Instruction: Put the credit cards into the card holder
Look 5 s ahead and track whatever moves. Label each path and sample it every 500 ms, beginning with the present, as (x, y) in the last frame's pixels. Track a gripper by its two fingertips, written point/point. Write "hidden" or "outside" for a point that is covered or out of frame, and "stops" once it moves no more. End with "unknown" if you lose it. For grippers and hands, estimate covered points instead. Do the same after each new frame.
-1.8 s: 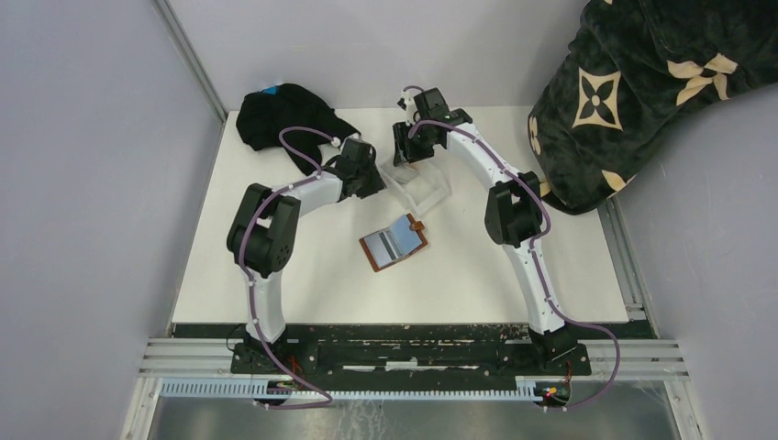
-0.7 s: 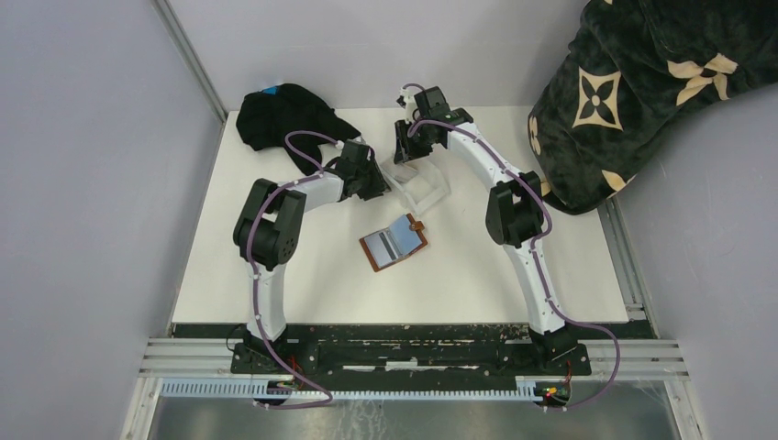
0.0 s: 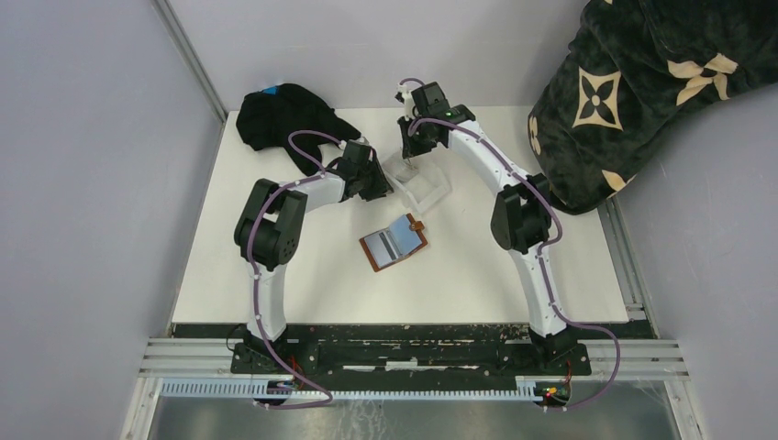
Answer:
gold credit card: (411, 164) (421, 154) (422, 159) (418, 221) (410, 219) (405, 223) (404, 221) (402, 219) (402, 218) (394, 219) (387, 231)
robot's left gripper: (386, 194)/(393, 191) (378, 192)/(387, 188) (382, 179)/(393, 177) (395, 208)/(401, 210) (397, 212)/(401, 215) (395, 205)/(399, 208) (398, 211)/(400, 211) (397, 212)/(398, 213) (397, 213)/(397, 213) (388, 216)/(388, 216) (381, 228)/(381, 228)
robot's right gripper: (403, 156)/(404, 156) (422, 141)/(422, 141) (424, 152)/(424, 152) (424, 212)/(424, 212) (412, 205)/(412, 205) (413, 212)/(413, 212) (407, 212)/(407, 212) (406, 203)/(406, 203) (405, 201)/(405, 201) (414, 181)/(423, 182) (435, 168)/(447, 165)

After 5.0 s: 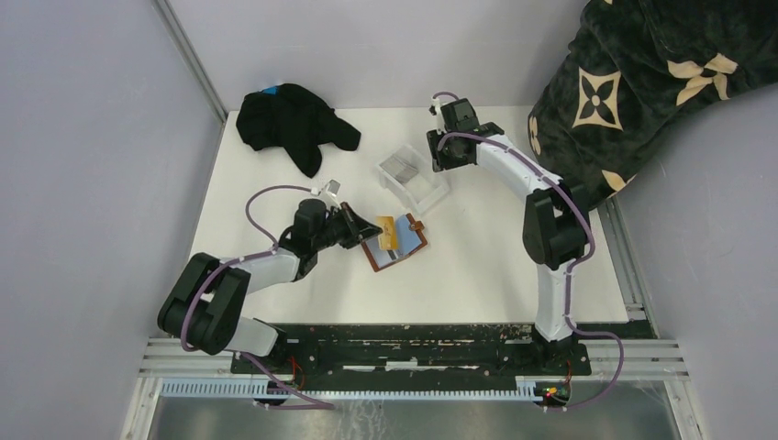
silver credit card: (401, 168) (402, 167) (415, 175) (427, 184) (438, 192) (438, 192) hidden hidden hidden hidden hidden
clear plastic box: (413, 179) (415, 176) (425, 187) (436, 197) (445, 207) stops
robot's right gripper: (435, 168)/(447, 165) (437, 168)/(442, 166) (443, 166)/(443, 166) (464, 192)/(464, 192) (471, 208)/(474, 207) (461, 193)/(476, 188) (419, 207)/(423, 205) (416, 221)/(417, 220) (416, 224)/(417, 223) stops

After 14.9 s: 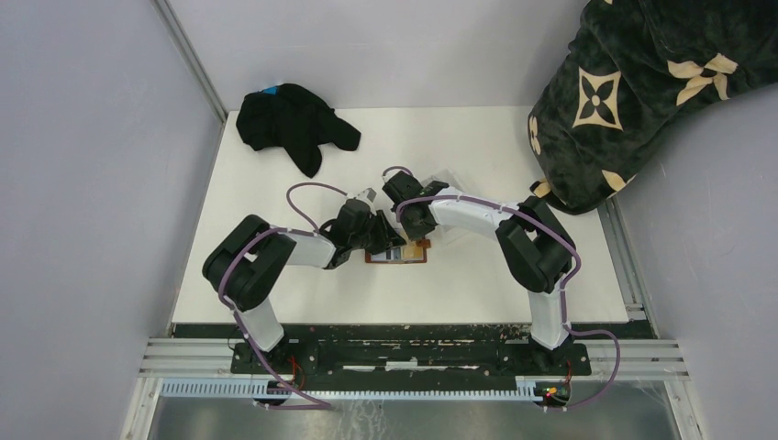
gold credit card: (412, 246) (412, 246) (412, 246) (412, 246) (407, 246) (394, 247) (385, 245) stops
brown card holder with blue pockets: (396, 244) (396, 244) (396, 244) (396, 244) (391, 244) (379, 244) (370, 244) stops
robot's left gripper: (400, 244)/(405, 242) (400, 243)/(405, 241) (398, 242)/(404, 240) (401, 242)/(406, 240) (402, 241)/(407, 239) (374, 236)/(385, 232) (351, 228)/(364, 223) (341, 234)/(355, 230) (338, 242)/(352, 237) (337, 245)/(351, 241) (338, 238)/(352, 233)
robot's right gripper: (415, 236)/(420, 234) (421, 229)/(426, 226) (426, 232)/(429, 231) (426, 237)/(427, 237) (425, 238)/(426, 237) (413, 242)/(414, 242) (402, 233)/(408, 230) (400, 196)/(418, 184) (428, 172)/(446, 165) (426, 178)/(442, 174) (429, 185)/(443, 184)

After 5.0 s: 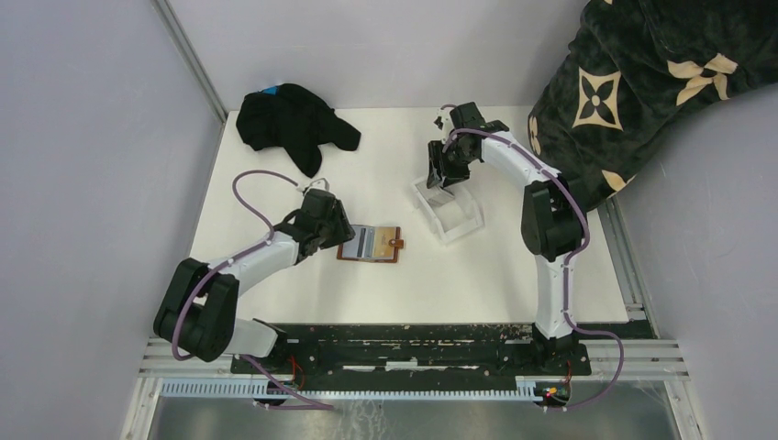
silver credit card: (439, 194) (439, 194) (437, 195) (435, 196) (436, 195) (441, 189) (442, 204) (437, 226) (423, 242) (413, 247) (407, 243)
robot's left gripper: (338, 236)/(352, 231) (365, 205)/(379, 201) (394, 201)/(408, 197) (396, 206)/(410, 203) (396, 205)/(410, 202) (397, 203)/(411, 199) (391, 190)/(405, 187) (405, 203)/(415, 206) (408, 223)/(414, 228) (410, 234)/(414, 238) (412, 238)/(412, 238)
robot's right gripper: (429, 185)/(443, 184) (430, 185)/(440, 185) (428, 185)/(435, 186) (424, 183)/(430, 183) (427, 183)/(428, 183) (438, 179)/(438, 179) (448, 169)/(448, 169) (443, 221)/(443, 221) (432, 229)/(432, 229) (422, 229)/(422, 229) (419, 228)/(419, 228)

